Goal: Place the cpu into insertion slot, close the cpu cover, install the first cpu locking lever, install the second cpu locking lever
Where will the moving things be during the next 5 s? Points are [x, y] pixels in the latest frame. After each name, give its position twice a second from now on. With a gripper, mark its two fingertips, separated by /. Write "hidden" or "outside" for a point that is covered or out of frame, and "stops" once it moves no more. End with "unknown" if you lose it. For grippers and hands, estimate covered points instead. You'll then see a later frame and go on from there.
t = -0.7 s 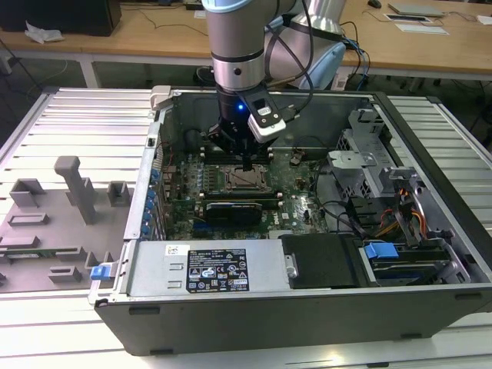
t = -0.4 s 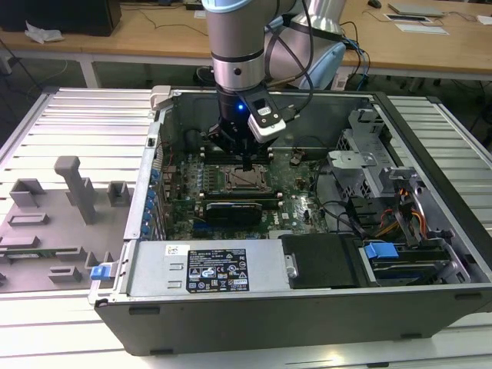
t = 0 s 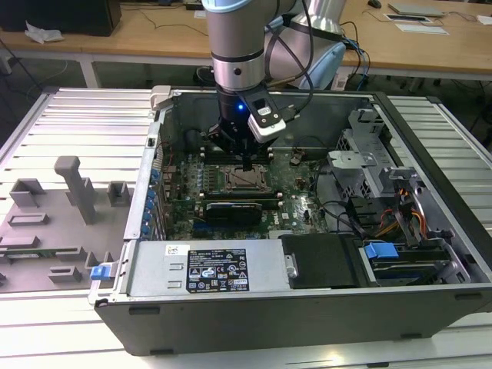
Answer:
gripper: [248, 169]/[248, 169] [249, 165]/[248, 165] [249, 164]/[248, 164] [249, 166]/[249, 166] [249, 169]/[249, 169] [248, 172]/[248, 172] [246, 177]/[246, 177] [242, 180]/[242, 180] [238, 184]/[238, 184] [235, 186]/[235, 186] [232, 188]/[231, 188]

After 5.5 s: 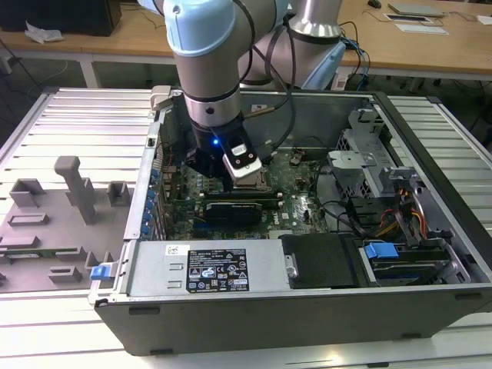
gripper: [229, 189]/[229, 189] [227, 190]/[226, 190] [226, 190]/[226, 190] [226, 191]/[226, 191] [226, 190]/[226, 190] [226, 182]/[226, 182] [229, 184]/[229, 184] [243, 181]/[242, 181] [244, 173]/[243, 173] [249, 172]/[249, 172] [250, 172]/[249, 172]

